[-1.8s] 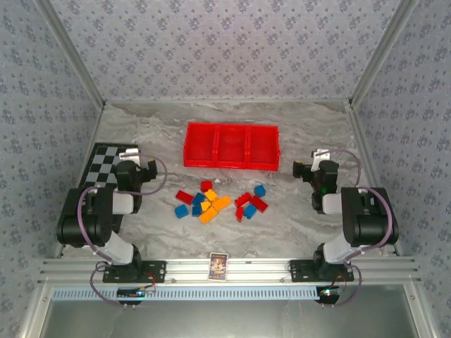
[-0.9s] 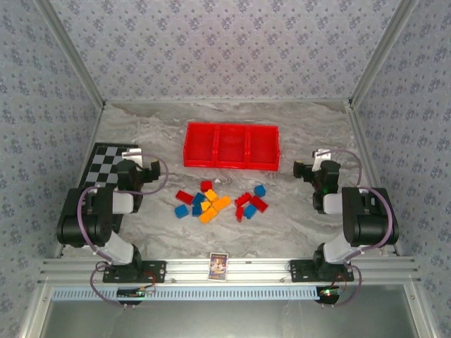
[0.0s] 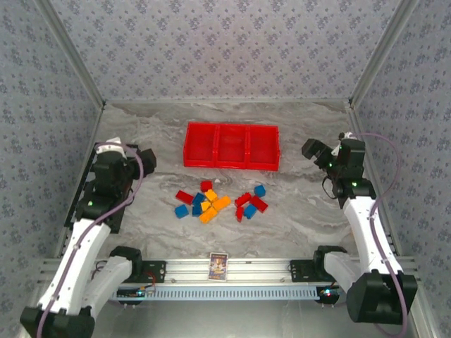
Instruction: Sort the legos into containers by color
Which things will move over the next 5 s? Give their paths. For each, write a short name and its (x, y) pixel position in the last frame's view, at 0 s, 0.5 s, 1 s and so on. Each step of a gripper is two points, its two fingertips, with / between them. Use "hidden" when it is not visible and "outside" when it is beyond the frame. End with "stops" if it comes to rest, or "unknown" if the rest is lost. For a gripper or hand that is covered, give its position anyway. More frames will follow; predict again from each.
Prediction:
blue square brick: (259, 191) (259, 191) (260, 191) (261, 191) (263, 186) (263, 165) (262, 145) (261, 149) (258, 152) stops
robot's left gripper: (120, 161)/(146, 152) (134, 191)/(159, 184) (140, 193)/(163, 187) (142, 193)/(165, 187) (142, 193)/(165, 187) (142, 193)/(165, 187) (142, 193)/(165, 187) (141, 192)/(164, 187) stops
robot's right gripper: (309, 144)/(329, 157) (257, 181)/(280, 185) (248, 188)/(264, 186) (257, 191)/(267, 189) (260, 191)/(267, 189) (257, 159)/(264, 158) (261, 150)/(267, 149) (258, 149)/(269, 148) (259, 162)/(275, 159) (258, 207)/(275, 194) (260, 207)/(280, 198)

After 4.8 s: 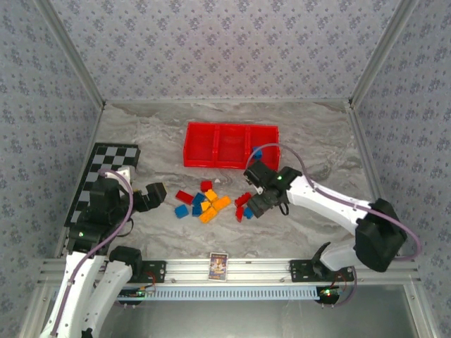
long red brick: hidden hidden hidden (259, 204) (261, 203) (263, 200) (256, 184) (235, 147) (231, 151) stops
blue square brick: (249, 211) (249, 211) (248, 211) (244, 205) stops
robot's right gripper: (258, 207)/(277, 193) (260, 210)/(281, 202) (258, 215)/(279, 207) (252, 207)/(270, 200) (257, 206)/(272, 201) (261, 205)/(271, 201) (254, 186)/(261, 184) (228, 145)/(235, 144) (224, 150)/(235, 148) (230, 149)/(247, 149) (239, 176)/(255, 181)

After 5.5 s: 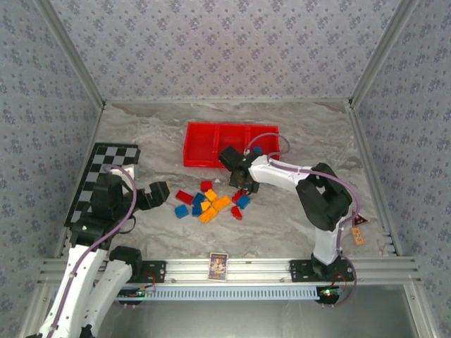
long red brick: (240, 195) (240, 195) (238, 196) (235, 191) hidden (226, 145) stops
robot's right gripper: (239, 182)/(252, 186) (240, 184)/(251, 187) (239, 189)/(247, 191) (235, 182)/(241, 183) (221, 151)/(226, 151) (229, 134)/(234, 133) (227, 138)/(242, 134) (229, 144)/(255, 143) (239, 186)/(260, 192) (239, 192)/(256, 200) (241, 197)/(252, 202)

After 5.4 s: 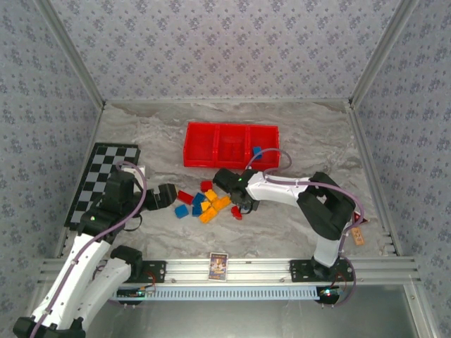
blue square brick: (245, 203) (247, 200) hidden (265, 145) (267, 148) (268, 150) stops
robot's left gripper: (150, 194)/(173, 189) (153, 198)/(176, 194) (150, 202)/(174, 198) (151, 201)/(175, 199) (152, 203)/(177, 200) (167, 199)/(193, 198) (183, 186)/(208, 187) (194, 182)/(213, 183) (196, 183)/(211, 181) (198, 186)/(210, 185) (199, 185)/(208, 183)
robot's right gripper: (244, 198)/(251, 201) (245, 176)/(252, 177) (262, 136)/(269, 136) (259, 143)/(273, 141) (259, 153)/(282, 150) (285, 171)/(311, 173) (290, 184)/(316, 187) (292, 187)/(318, 191) stops

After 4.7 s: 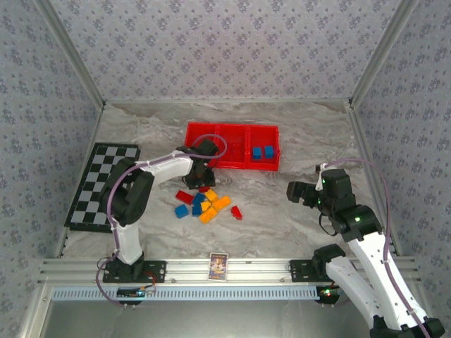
red square brick: (204, 187) hidden hidden (232, 139) (227, 148) hidden (227, 148) stops
robot's left gripper: (198, 186)/(209, 185) (201, 175)/(211, 174) (221, 130)/(231, 130) (226, 131)/(239, 131) (217, 131)/(237, 133) (206, 180)/(227, 181) (225, 205)/(244, 201) (229, 213)/(244, 207) (231, 211)/(238, 209) (233, 180)/(239, 180) (221, 131)/(227, 131)

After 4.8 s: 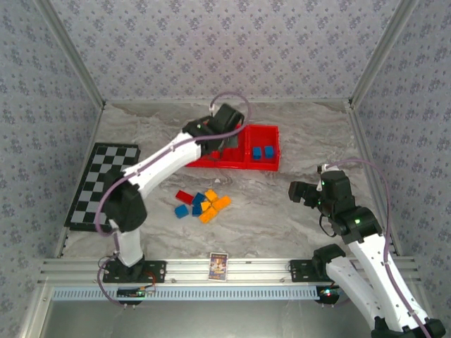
long red brick: (185, 197) (185, 197) (185, 197) (185, 197) (185, 197) (185, 197) (188, 194) (193, 190) (197, 187) stops
robot's left gripper: (222, 137)/(228, 137) (223, 131)/(229, 132) (225, 133)/(233, 132) (217, 135)/(240, 132) (184, 156)/(208, 150) (159, 196)/(177, 177) (166, 201)/(180, 182) (181, 197)/(195, 180) (192, 186)/(208, 172) (183, 189)/(203, 183) (187, 187)/(203, 184)

